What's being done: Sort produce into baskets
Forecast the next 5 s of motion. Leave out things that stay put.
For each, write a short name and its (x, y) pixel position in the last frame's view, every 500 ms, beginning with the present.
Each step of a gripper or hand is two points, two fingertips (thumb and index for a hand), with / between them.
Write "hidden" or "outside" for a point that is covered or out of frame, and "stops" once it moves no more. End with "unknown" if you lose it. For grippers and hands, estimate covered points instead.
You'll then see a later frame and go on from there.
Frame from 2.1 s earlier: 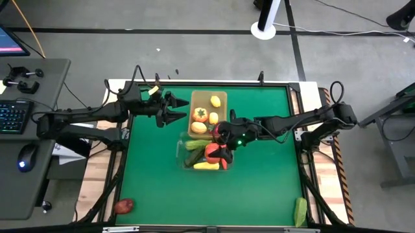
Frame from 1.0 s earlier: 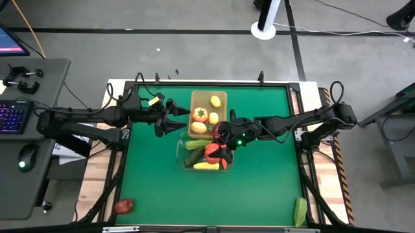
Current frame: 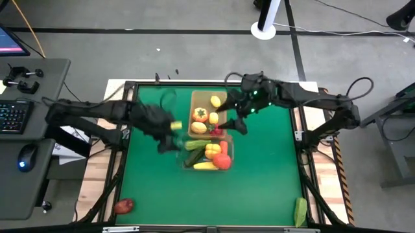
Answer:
dark red fruit: (124, 206) (124, 206) (124, 206) (124, 206) (129, 205) (152, 166) (187, 114) (202, 95) (206, 99) (210, 107) (210, 107)
robot's left gripper: (179, 137)/(182, 148) (132, 182)/(138, 199) (116, 197)/(121, 216) (119, 197)/(123, 215) (121, 198)/(124, 213) (149, 175)/(151, 186) (187, 104)/(192, 113) (201, 92)/(208, 99) (202, 91)/(210, 99) (198, 96)/(205, 107) (197, 100)/(204, 110)
robot's right gripper: (218, 129)/(216, 114) (222, 121)/(221, 106) (223, 122)/(222, 106) (223, 122)/(222, 106) (223, 122)/(222, 106) (223, 120)/(223, 105) (222, 119)/(223, 105) (218, 113)/(222, 101) (218, 111)/(223, 99) (246, 131)/(254, 118) (275, 192)/(287, 182)

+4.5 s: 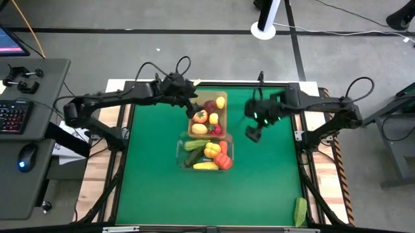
light green cucumber: (300, 212) (300, 212) (300, 212) (300, 212) (300, 212) (300, 212) (295, 208) hidden (267, 186) (268, 186) hidden
robot's left gripper: (198, 96)/(205, 107) (197, 100)/(204, 110) (197, 99)/(204, 110) (196, 99)/(203, 110) (195, 101)/(202, 112) (195, 100)/(202, 112) (195, 101)/(202, 112) (195, 100)/(203, 111) (195, 101)/(203, 111) (195, 102)/(203, 112) (183, 83)/(188, 96)
robot's right gripper: (246, 131)/(254, 118) (275, 192)/(287, 182) (293, 216)/(308, 209) (294, 211)/(310, 206) (290, 214)/(306, 209) (290, 223)/(304, 215) (287, 219)/(297, 206) (265, 197)/(273, 183) (262, 187)/(276, 181) (262, 185)/(278, 183) (265, 177)/(270, 174)

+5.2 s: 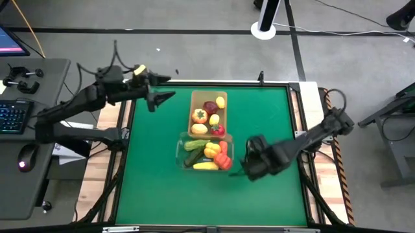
light green cucumber: hidden (207, 149) (205, 142) (195, 156) (191, 158) stops
robot's left gripper: (172, 79)/(176, 92) (182, 106)/(180, 119) (177, 104)/(173, 116) (175, 103)/(170, 115) (172, 98)/(169, 114) (168, 105)/(165, 114) (167, 109)/(165, 115) (169, 112)/(169, 119) (166, 114)/(168, 121) (159, 110)/(158, 117) (161, 115)/(162, 122)
robot's right gripper: (253, 155)/(258, 152) (201, 153)/(204, 146) (199, 149)/(202, 142) (197, 156)/(200, 142) (213, 128)/(215, 112) (247, 119)/(253, 106) (262, 134)/(264, 123) (257, 137)/(253, 126) (262, 128)/(260, 117) (257, 135)/(257, 124) (256, 139)/(258, 128)

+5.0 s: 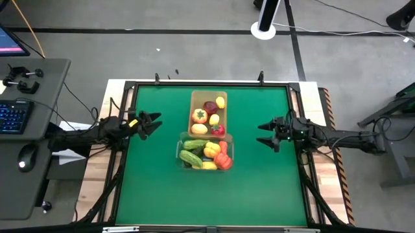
human hand: outside outside outside outside outside outside outside outside outside (6, 163)/(18, 153) (15, 157)/(26, 147)
robot's left gripper: (161, 115)/(162, 122) (161, 115)/(162, 122) (161, 115)/(162, 123) (161, 115)/(162, 123) (161, 115)/(162, 123) (163, 123)/(162, 132) stops
robot's right gripper: (256, 139)/(258, 128) (256, 147)/(256, 136) (255, 146)/(257, 137) (263, 139)/(260, 130) (263, 139)/(260, 129) stops

